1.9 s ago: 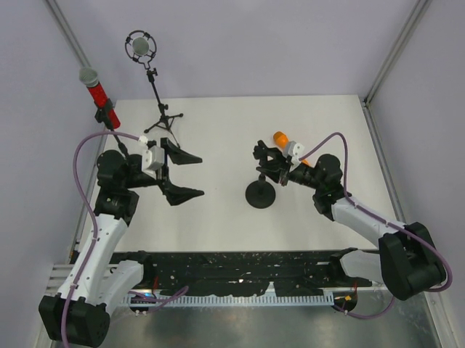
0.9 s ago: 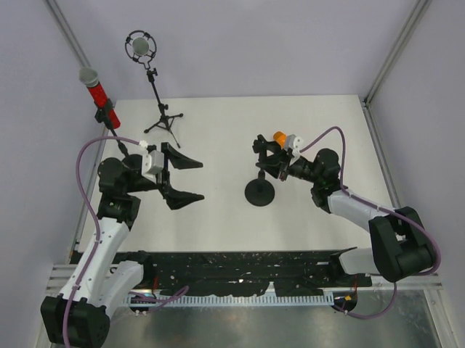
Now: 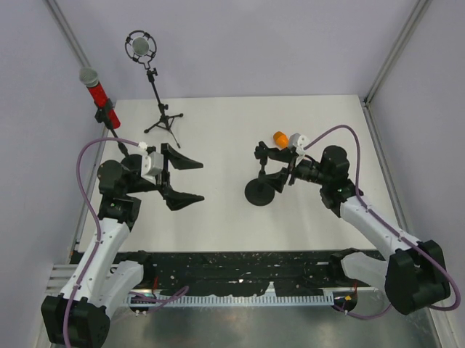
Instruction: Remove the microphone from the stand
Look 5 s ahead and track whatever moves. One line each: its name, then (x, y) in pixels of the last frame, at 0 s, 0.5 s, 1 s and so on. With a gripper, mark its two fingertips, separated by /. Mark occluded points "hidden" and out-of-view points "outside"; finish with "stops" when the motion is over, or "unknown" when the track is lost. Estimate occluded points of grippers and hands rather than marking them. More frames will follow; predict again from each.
small black round-base microphone stand: (260, 179) (260, 179) (260, 179) (260, 181) (260, 184) (259, 186) (258, 183) (257, 182) (255, 181) (255, 174) (268, 150)
robot's right gripper: (260, 177)/(269, 156) (261, 151)/(271, 133) (260, 145)/(262, 141) (262, 154)/(264, 150) (257, 161)/(263, 149) (256, 172)/(263, 152) (256, 167)/(264, 150) (254, 178)/(260, 160) (252, 168)/(254, 163) (253, 160)/(256, 155) (265, 138)/(269, 134)

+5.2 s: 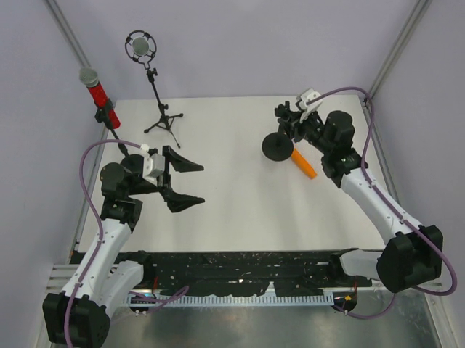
small black round-base microphone stand: (279, 136) (301, 106) (303, 102) (305, 107) stops
robot's left gripper: (203, 168)/(205, 198) (204, 168)/(205, 196) (202, 167)/(205, 192) (201, 166)/(204, 190) (192, 162)/(201, 186) (164, 160)/(184, 178) (131, 159)/(157, 163) (118, 150)/(143, 148) (107, 141)/(131, 136) (106, 135)/(122, 130) (113, 132)/(115, 131)
robot's right gripper: (280, 119)/(285, 115) (301, 84)/(306, 82) (302, 84)/(308, 82) (302, 88)/(310, 86) (301, 91)/(325, 84) (323, 91)/(354, 84) (320, 106)/(350, 96) (319, 111)/(349, 100) (316, 116)/(345, 106) stops

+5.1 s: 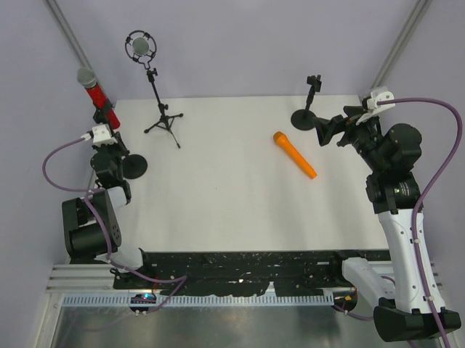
black round-base microphone stand with spring clip: (123, 147) (129, 151) (149, 158) (187, 177) (221, 188) (232, 190) (231, 195) (230, 200) stops
red microphone with silver head: (99, 97) (110, 100) (136, 108) (186, 130) (232, 141) (249, 143) (249, 150) (247, 161) stops
robot's left gripper: (113, 132)/(116, 131) (121, 135)/(124, 135) (145, 141)/(148, 142) (182, 158)/(183, 160) (230, 169)/(230, 172) (240, 175)/(241, 177) (239, 179)/(240, 182) (237, 175)/(240, 188) (231, 170)/(235, 198) (224, 164)/(227, 194) (223, 166)/(225, 194)
robot's right gripper: (315, 118)/(344, 107) (315, 118)/(344, 107) (311, 121)/(338, 108) (298, 131)/(320, 111) (280, 149)/(293, 122) (271, 160)/(279, 131) (266, 168)/(271, 139) (265, 170)/(269, 141) (255, 170)/(257, 142) (245, 171)/(244, 143) (242, 176)/(241, 148)

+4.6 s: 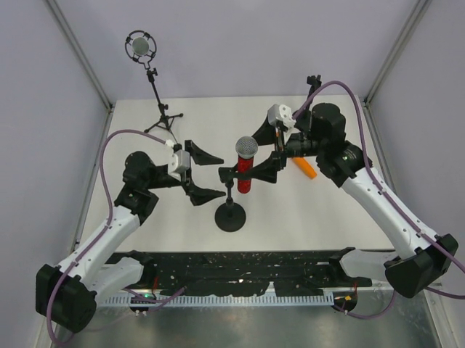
red microphone with silver head: (246, 164) (246, 164) (246, 164) (246, 164) (246, 165) (247, 164) (250, 160) (264, 151) (276, 142) (282, 139) (289, 148)
robot's left gripper: (224, 162)/(226, 192) (223, 166)/(225, 192) (222, 161)/(226, 183) (224, 163)/(227, 182) (225, 165)/(228, 181) (226, 171)/(227, 178) (226, 171)/(227, 178) (224, 170)/(226, 178) (222, 160)/(228, 187) (212, 154)/(222, 183) (195, 157)/(207, 186)
robot's right gripper: (243, 174)/(243, 146) (242, 177)/(241, 150) (241, 173)/(240, 153) (241, 171)/(240, 155) (241, 169)/(240, 155) (241, 168)/(240, 155) (241, 167)/(240, 154) (262, 153)/(264, 139) (270, 142)/(276, 130) (275, 137)/(283, 127) (281, 145)/(289, 137)

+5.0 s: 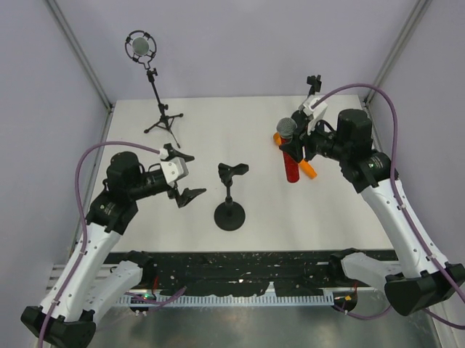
red microphone with silver head: (289, 149) (286, 161) (284, 166) stops
robot's left gripper: (195, 159)/(206, 188) (192, 186)/(200, 215) (192, 190)/(200, 218) stops
robot's right gripper: (281, 146)/(289, 137) (276, 156)/(284, 149) (272, 162)/(280, 155) (268, 156)/(275, 149) (270, 161)/(277, 154) (267, 162)/(278, 152) (261, 143)/(276, 127) (254, 188)/(261, 164) (236, 192)/(239, 168) (224, 199)/(225, 178) (222, 191)/(222, 188)

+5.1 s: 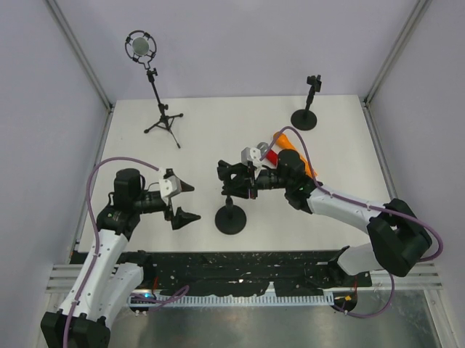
black round-base microphone stand with spring clip: (230, 202) (236, 197) (232, 201) (230, 197) (232, 189) (246, 178) (243, 186) (237, 194) (237, 193) (246, 182) (255, 180)
robot's left gripper: (194, 189)/(201, 216) (201, 173)/(206, 202) (227, 183)/(224, 211) (240, 195)/(231, 221) (240, 191)/(231, 218) (232, 192)/(221, 220) (233, 185)/(228, 212) (236, 189)/(230, 216) (236, 190)/(230, 216) (228, 186)/(221, 214) (188, 161)/(199, 185)
robot's right gripper: (222, 191)/(222, 189) (226, 185)/(226, 182) (223, 187)/(223, 184) (224, 179)/(223, 176) (231, 170)/(231, 167) (245, 160)/(245, 157) (238, 176)/(237, 173) (233, 177)/(233, 174) (235, 174)/(234, 171) (240, 165)/(240, 162) (250, 168)/(251, 166)

